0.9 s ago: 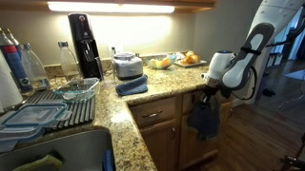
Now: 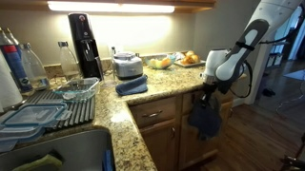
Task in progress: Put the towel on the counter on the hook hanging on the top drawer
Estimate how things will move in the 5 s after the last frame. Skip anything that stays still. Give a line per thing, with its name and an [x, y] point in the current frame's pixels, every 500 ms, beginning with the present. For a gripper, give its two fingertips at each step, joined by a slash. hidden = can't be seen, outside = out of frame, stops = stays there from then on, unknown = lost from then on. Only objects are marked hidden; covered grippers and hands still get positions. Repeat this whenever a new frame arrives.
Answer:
dark blue towel: [204, 119] [204, 120] [204, 121] [202, 120] [201, 117] [202, 118] [202, 121] [201, 121] [194, 120] stops
gripper: [204, 108]/[204, 108] [203, 110]/[203, 110] [203, 111]/[202, 112] [201, 110]/[201, 110] [201, 107]/[200, 107] [202, 107]/[201, 107] [201, 110]/[200, 111] [200, 111]/[199, 112] [202, 107]/[198, 110] [209, 105]/[202, 111] [212, 100]/[207, 106]

